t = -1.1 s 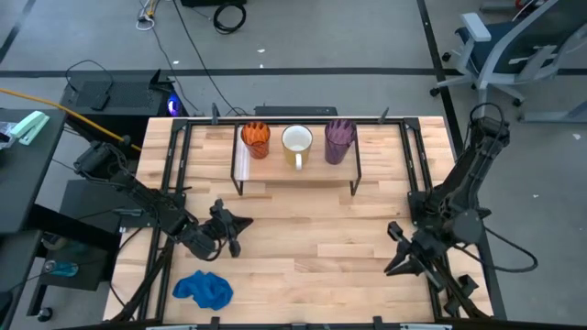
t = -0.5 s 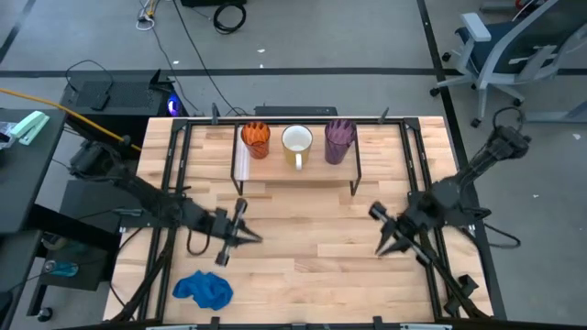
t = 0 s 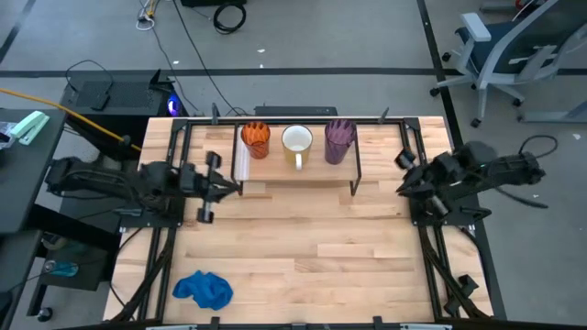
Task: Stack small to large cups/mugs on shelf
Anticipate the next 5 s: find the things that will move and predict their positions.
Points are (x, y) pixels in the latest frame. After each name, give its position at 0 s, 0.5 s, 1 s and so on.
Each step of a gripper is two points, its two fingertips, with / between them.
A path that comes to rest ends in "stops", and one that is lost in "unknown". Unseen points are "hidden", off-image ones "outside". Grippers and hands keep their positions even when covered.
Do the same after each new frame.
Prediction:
robot's left gripper: (243, 188)/(242, 190) (211, 174)/(211, 175) (192, 167)/(192, 169) (194, 169)/(194, 170) (211, 181)/(211, 183) (216, 185)/(216, 187) (223, 190)/(223, 191) (228, 194)/(228, 196) stops
robot's right gripper: (399, 195)/(397, 193) (443, 175)/(441, 172) (471, 168)/(469, 166) (455, 174)/(453, 172) (415, 193)/(413, 191) (405, 201)/(403, 198) (395, 206)/(393, 204) (383, 211)/(382, 209) (378, 212)/(377, 210) (375, 215)/(373, 213) (374, 215)/(373, 213)

